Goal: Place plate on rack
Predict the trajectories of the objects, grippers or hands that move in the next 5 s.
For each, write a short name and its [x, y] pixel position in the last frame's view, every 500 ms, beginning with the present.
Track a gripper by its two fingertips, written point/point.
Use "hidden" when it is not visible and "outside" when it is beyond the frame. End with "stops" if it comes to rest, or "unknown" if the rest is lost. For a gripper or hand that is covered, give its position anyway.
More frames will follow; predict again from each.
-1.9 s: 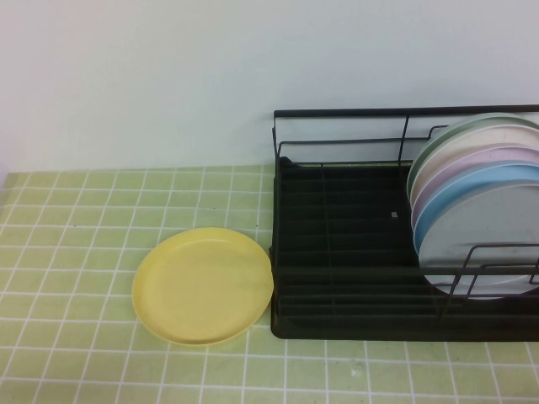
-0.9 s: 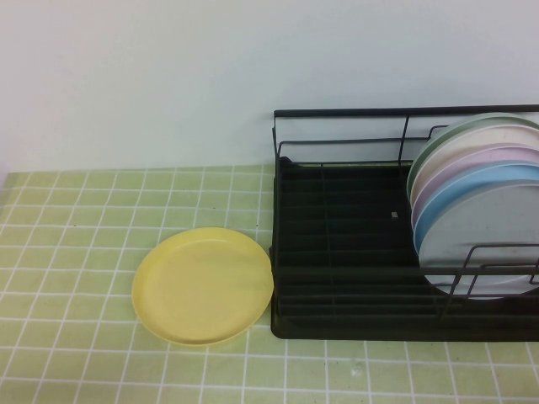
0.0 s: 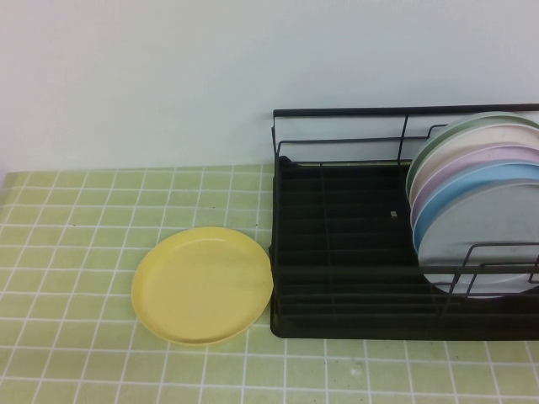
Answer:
left gripper: outside outside outside outside outside [81, 225]/[88, 209] [100, 248]/[131, 247] [116, 267]/[150, 269] [119, 281]/[148, 282] [117, 294]/[140, 295] [116, 295]/[142, 296]

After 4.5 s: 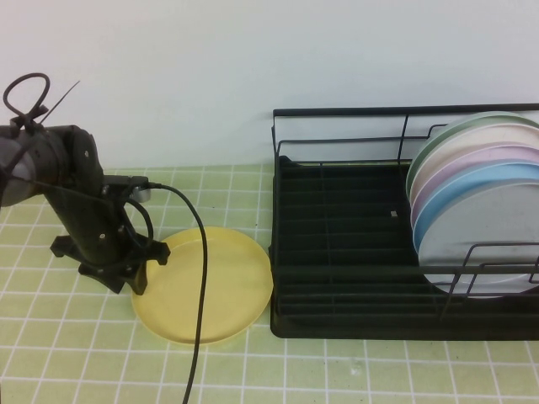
yellow plate: [202, 286] [200, 286] [198, 286] [199, 286] [198, 291] [196, 295] [196, 295] [196, 295] [195, 293] [191, 280] [186, 266]
left gripper: [117, 294]/[140, 295] [116, 295]/[142, 296] [119, 294]/[147, 295] [125, 292]/[146, 292] [125, 291]/[139, 291] [121, 292]/[138, 292] [120, 292]/[139, 292] [122, 289]/[141, 290] [122, 283]/[142, 284] [119, 265]/[136, 267] [116, 246]/[130, 249]

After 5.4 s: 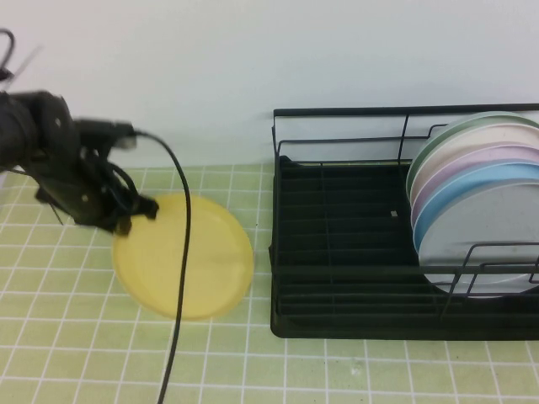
yellow plate: [183, 256] [272, 102] [407, 92] [537, 154] [537, 134] [537, 153] [536, 172] [516, 185] [510, 204] [504, 220] [496, 237]
left gripper: [113, 231]/[125, 235] [175, 81]/[185, 90] [343, 28]/[349, 76] [526, 32]/[535, 141] [465, 17]/[495, 165] [275, 53]/[300, 170] [86, 89]/[104, 175] [84, 106]/[107, 188] [83, 103]/[107, 181] [82, 101]/[106, 179] [76, 101]/[100, 183]
right gripper: outside outside outside outside outside outside outside outside [518, 150]/[517, 172] [510, 160]/[510, 183] [504, 166]/[507, 193]

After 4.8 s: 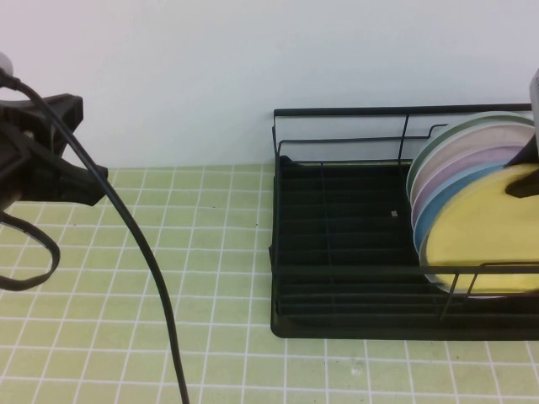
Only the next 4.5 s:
yellow plate: [501, 230] [492, 248] [496, 258] stops
left gripper: [82, 99]/[106, 178] [70, 102]/[93, 187] outside outside outside outside outside outside outside outside
right gripper: [505, 167]/[506, 190] [504, 166]/[508, 197] [511, 157]/[513, 188] [534, 96]/[530, 133] outside outside outside outside outside outside

